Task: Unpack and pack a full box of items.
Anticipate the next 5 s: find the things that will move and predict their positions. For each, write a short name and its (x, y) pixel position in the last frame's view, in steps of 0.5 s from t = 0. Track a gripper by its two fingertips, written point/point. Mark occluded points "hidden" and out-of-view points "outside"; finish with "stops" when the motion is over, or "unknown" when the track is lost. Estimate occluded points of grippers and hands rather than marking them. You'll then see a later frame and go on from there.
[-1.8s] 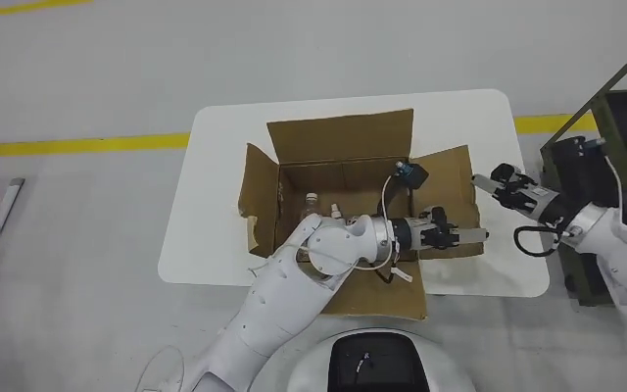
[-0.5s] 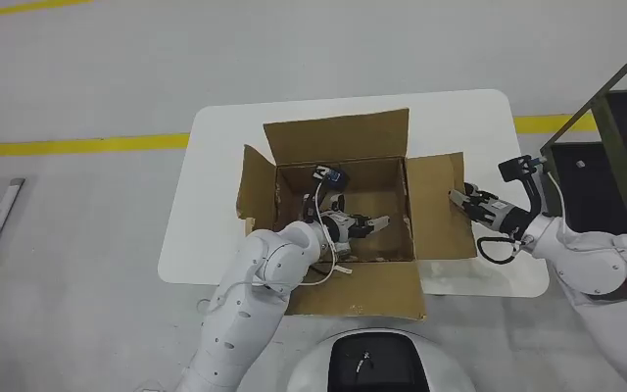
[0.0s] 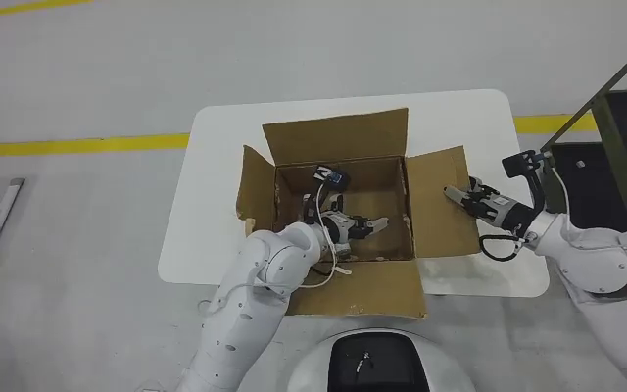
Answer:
robot's left gripper: (338, 202)/(389, 223) (306, 213)/(359, 237) (302, 214)/(355, 237) (287, 218)/(341, 232) (281, 221)/(335, 231) (291, 223)/(328, 232) (285, 217)/(339, 232) (287, 219)/(337, 233) (282, 219)/(333, 232) (283, 220)/(332, 236) (286, 225)/(330, 238)

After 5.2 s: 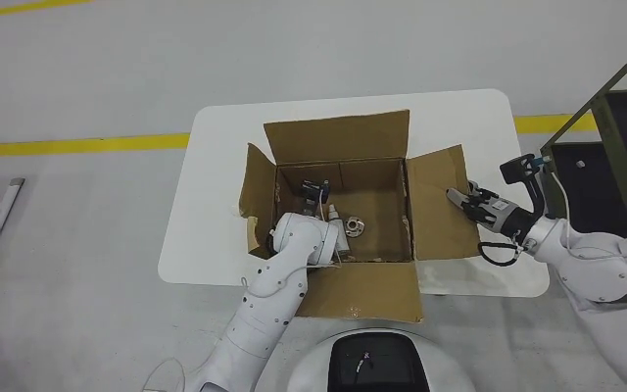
cardboard box: (344, 212) (344, 212) (349, 208) (362, 201) (367, 197) stops
clear plastic bottle: (311, 226) (311, 224) (309, 211) (306, 186) (290, 156) (248, 137) (223, 172) (221, 244) (242, 250) (264, 256) (262, 255)
white spray bottle: (338, 231) (338, 231) (342, 229) (353, 222) (358, 220) stops
round metal flange: (354, 226) (354, 226) (358, 224) (368, 218) stops
robot's left gripper: (286, 225)/(331, 239) (298, 228)/(322, 235) (300, 220)/(325, 226) (287, 191)/(316, 194) (276, 166)/(307, 167) (237, 144)/(271, 142) (182, 170)/(216, 166) (200, 241)/(229, 239) (225, 255)/(252, 256) (239, 254)/(268, 256) (222, 243)/(278, 244)
robot's right gripper: (448, 191)/(449, 190) (447, 189)/(448, 189) (448, 184)/(450, 184) (469, 171)/(469, 170) (463, 176)/(492, 165) (478, 163)/(518, 143) (449, 176)/(488, 142) (423, 198)/(459, 161) (421, 201)/(457, 165) (422, 202)/(457, 167) (409, 207)/(438, 174)

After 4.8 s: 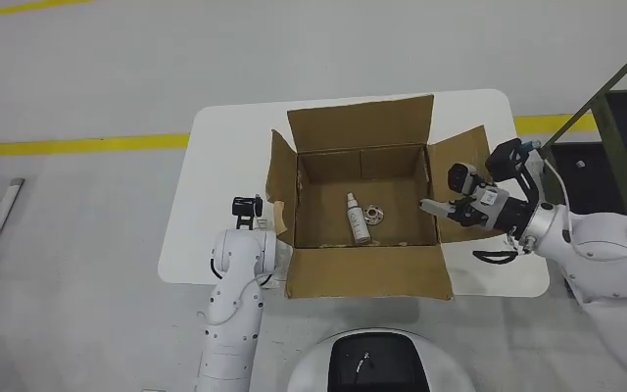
robot's left gripper: (226, 248)/(278, 250) (215, 233)/(273, 231) (208, 227)/(268, 222) (208, 227)/(268, 222) (181, 201)/(248, 189) (216, 166)/(286, 169) (212, 179)/(280, 189) (208, 189)/(274, 195) (208, 191)/(275, 194) (196, 187)/(265, 187) (196, 187)/(265, 187)
robot's right gripper: (419, 207)/(452, 172) (383, 208)/(394, 196) (371, 211)/(372, 210) (369, 188)/(369, 188) (354, 187)/(354, 187) (359, 195)/(359, 195) (361, 197)/(361, 197) (362, 202)/(363, 202) (363, 194)/(364, 194) (369, 195)/(370, 195) (365, 204)/(366, 203)

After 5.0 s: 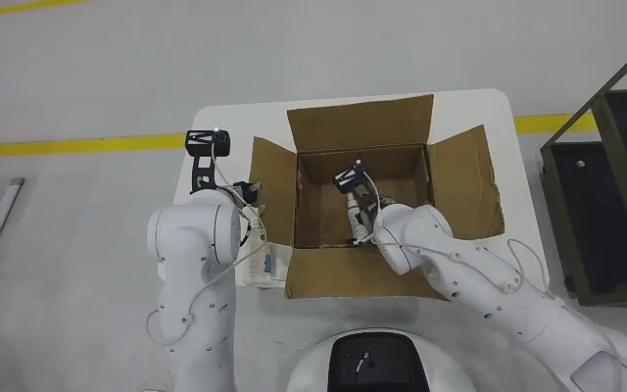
white spray bottle: (358, 220) hidden hidden hidden hidden hidden hidden hidden hidden hidden (537, 220)
robot's right gripper: (365, 204)/(366, 203) (346, 214)/(366, 204) (342, 220)/(368, 208) (342, 223)/(368, 212) (342, 225)/(369, 215) (334, 224)/(372, 209) (339, 225)/(364, 214) (345, 222)/(358, 217) (353, 187)/(366, 184) (434, 161)/(451, 159) (526, 197)/(546, 200)

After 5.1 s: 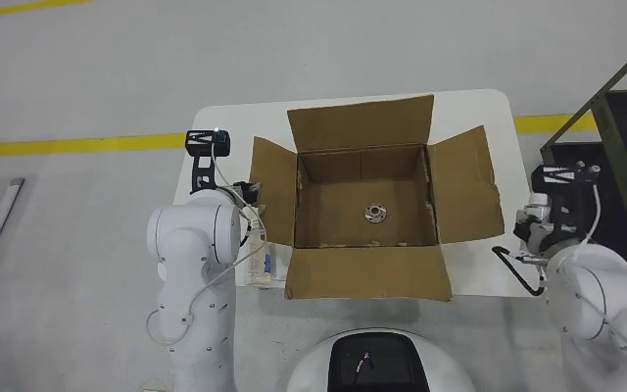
white spray bottle: (537, 220) (513, 267) (503, 267) (493, 267) (489, 266) stops
robot's left gripper: (196, 187)/(265, 186) (196, 187)/(265, 187) (196, 187)/(265, 186) (196, 187)/(265, 187) (196, 187)/(265, 187) (196, 187)/(265, 187) (196, 187)/(265, 186) (196, 187)/(265, 187) (195, 188)/(263, 186) (165, 188)/(236, 176) (163, 190)/(233, 177)
robot's right gripper: (523, 215)/(543, 217) (502, 266)/(520, 267) (490, 266)/(505, 266) (482, 263)/(497, 263) (477, 260)/(497, 260) (473, 257)/(507, 257) (511, 214)/(578, 221) (461, 162)/(481, 158) (394, 203)/(395, 203) (389, 207)/(389, 207) (368, 208)/(384, 203)

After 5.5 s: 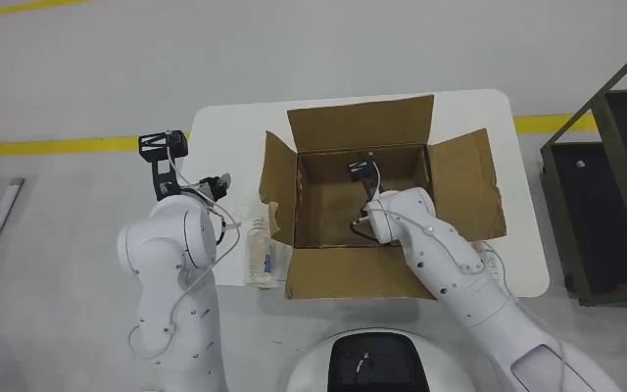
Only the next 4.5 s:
round metal flange: hidden hidden hidden hidden (359, 197) (352, 200) (341, 205) (330, 210) (325, 211) (324, 211)
robot's right gripper: (363, 209)/(390, 202) (363, 213)/(389, 206) (362, 214)/(387, 207) (367, 211)/(382, 207) (359, 198)/(374, 195) (355, 176)/(355, 176) (353, 197)/(353, 197) (332, 211)/(347, 205) (313, 210)/(359, 200) (309, 210)/(361, 201)

